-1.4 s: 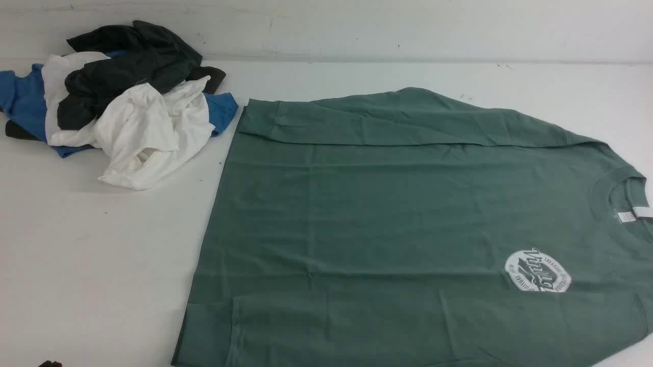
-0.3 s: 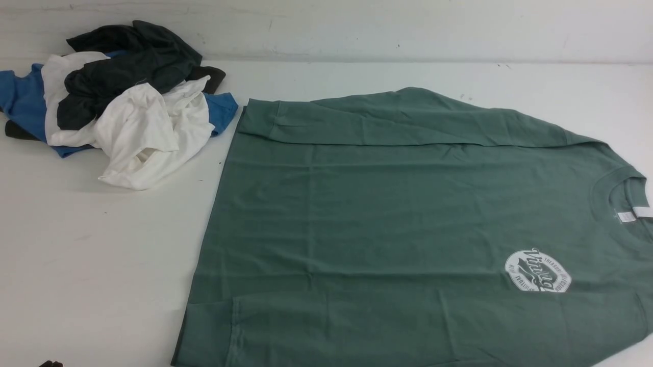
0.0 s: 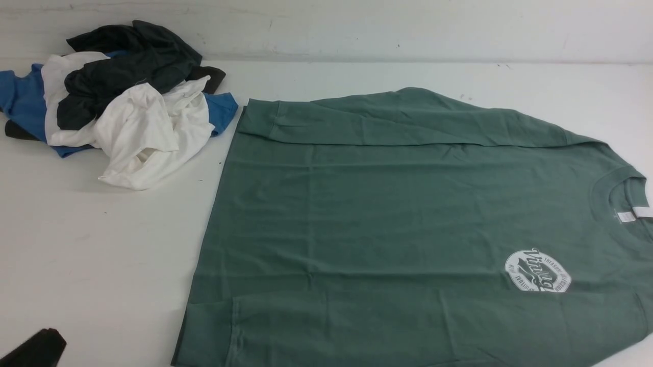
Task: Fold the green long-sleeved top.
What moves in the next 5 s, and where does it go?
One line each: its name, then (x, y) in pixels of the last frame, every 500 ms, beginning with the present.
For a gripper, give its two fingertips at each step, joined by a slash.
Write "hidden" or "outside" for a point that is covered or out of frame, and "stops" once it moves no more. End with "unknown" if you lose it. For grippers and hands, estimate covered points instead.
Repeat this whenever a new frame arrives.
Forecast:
robot's left gripper: (58, 343)/(58, 343) outside outside (166, 277)/(166, 277) (160, 275)/(160, 275) (190, 307)/(196, 310) (187, 309)/(214, 318) (189, 318)/(216, 326) (197, 326)/(199, 327) (189, 305)/(191, 306) (230, 157)/(233, 158)
robot's right gripper: outside outside outside outside (651, 266)/(651, 266) (621, 263)/(621, 263) (620, 263)/(620, 263) (620, 263)/(620, 263) (620, 263)/(620, 263) (614, 261)/(614, 261) (614, 261)/(614, 261)

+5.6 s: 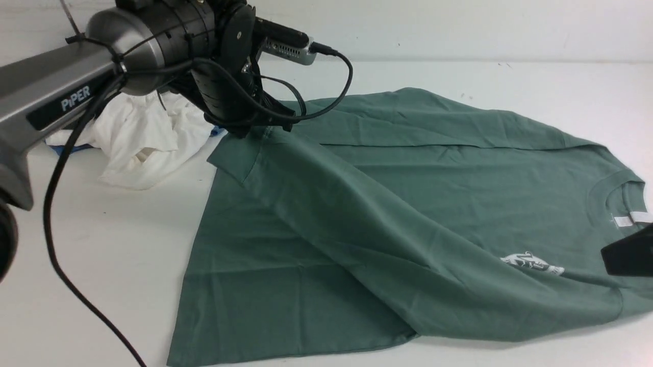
green long-sleeved top: (398, 225) (391, 218) stops
robot's left gripper: (241, 129)/(243, 129) (232, 144)/(234, 145) (219, 159)/(233, 164) (213, 94)/(232, 95) (239, 112)/(254, 109) (242, 125)/(257, 121) (249, 121)/(251, 121) (249, 111)/(250, 111) (243, 84)/(243, 84) (235, 95)/(235, 95) (224, 121)/(227, 121)

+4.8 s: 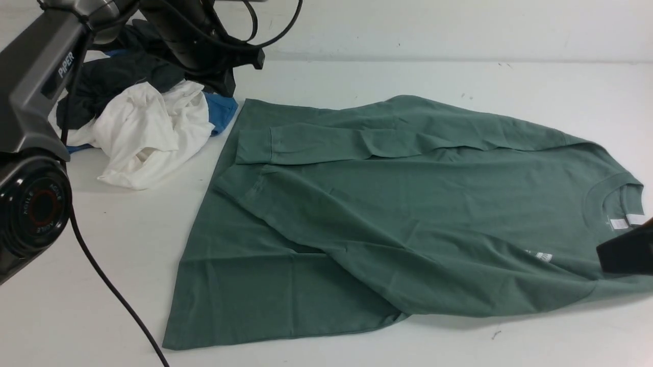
robot's left gripper: (230, 92)/(231, 92) (229, 148)/(250, 150) (248, 154)/(258, 155) (243, 129)/(245, 130) (230, 113)/(233, 114) (223, 154)/(231, 156) (227, 160)/(239, 163) (223, 121)/(225, 121) (213, 100)/(215, 100) (194, 181)/(197, 181) (213, 201)/(221, 202)

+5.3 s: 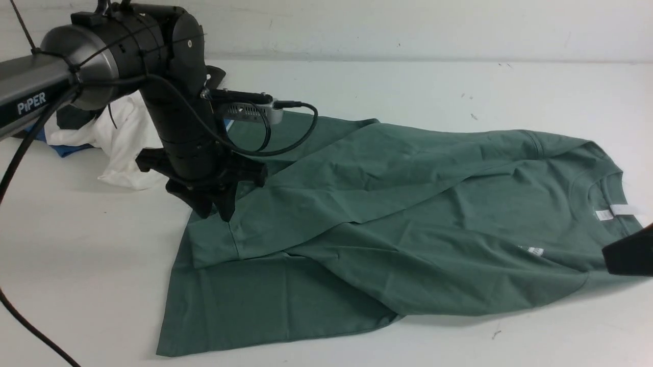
green long-sleeved top: (381, 225) (381, 225) (381, 225) (381, 225) (381, 225) (382, 225) (366, 241) (370, 246) (373, 248) (371, 258) (379, 256)
robot's left gripper: (209, 214)/(228, 217) (157, 305)/(180, 310) (129, 358)/(154, 362) (128, 339)/(153, 340) (150, 344)/(197, 338) (186, 343)/(196, 343) (135, 328)/(137, 329) (126, 327)/(128, 328) (126, 327)/(128, 327) (119, 319)/(122, 319) (107, 259)/(109, 259)
robot's right gripper: (612, 259)/(612, 259) (612, 259)/(612, 259) (612, 259)/(612, 259) (612, 259)/(612, 259) (606, 256)/(606, 256) (605, 256)/(605, 256) (613, 279)/(613, 279) (547, 326)/(563, 311) (519, 346)/(549, 310) (538, 351)/(539, 350) (574, 299)/(574, 298)

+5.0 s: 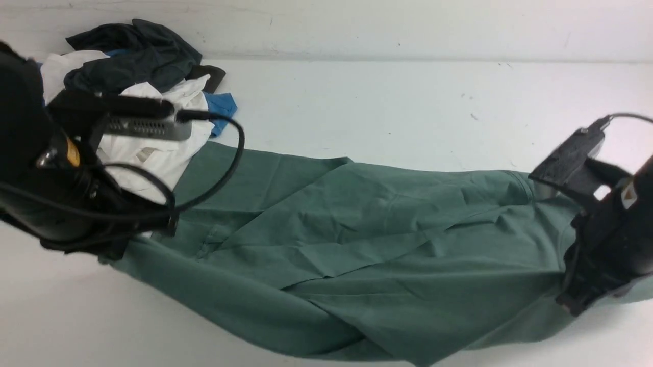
green long-sleeved top: (380, 256) (388, 241) (393, 231) (393, 227) (392, 222) (390, 215) (388, 209) (392, 203) (397, 198) (404, 199) (405, 200)
robot's left gripper: (110, 249)/(113, 249) (178, 148)/(180, 148) (190, 155)/(192, 155) (192, 157)/(193, 156) (193, 157)/(194, 157) (194, 157)/(196, 157) (198, 116)/(200, 115) (194, 126)/(195, 125) (202, 118)/(205, 117) (166, 87)/(194, 81) (175, 117)/(176, 117)
robot's right gripper: (574, 292)/(575, 290) (554, 221)/(555, 221) (516, 193)/(520, 191) (497, 156)/(535, 154) (402, 220)/(438, 213) (413, 214)/(424, 212) (446, 161)/(447, 161) (452, 153)/(453, 153) (445, 143)/(447, 143) (441, 125)/(455, 124) (480, 91)/(504, 85)

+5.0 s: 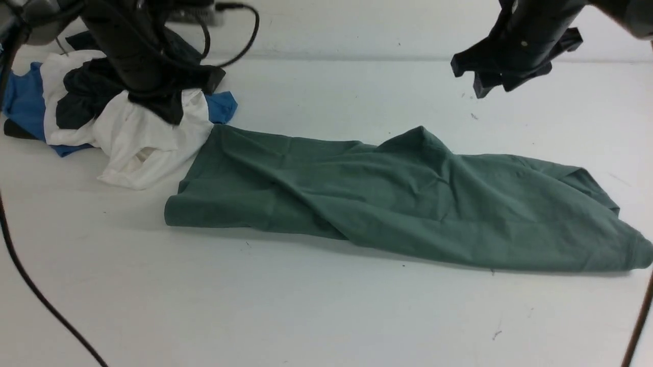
green long-sleeved top: (405, 200) (405, 200) (405, 201) (407, 201) (389, 250) (371, 299) (367, 335) stops
robot's left gripper: (175, 117)/(176, 117) (169, 185)/(189, 188) (171, 219)/(207, 224) (196, 222)/(200, 223) (188, 195)/(192, 195) (116, 298)/(121, 298) outside (55, 292)/(99, 296) (113, 276)/(150, 276) (124, 283)/(158, 285) (127, 285)/(157, 287)
robot's right gripper: (480, 91)/(504, 85) (620, 165)/(620, 165) outside (632, 216)/outside (612, 252)/(621, 255) outside outside outside (604, 276)/outside (586, 267)/(638, 271) (587, 267)/(639, 271)

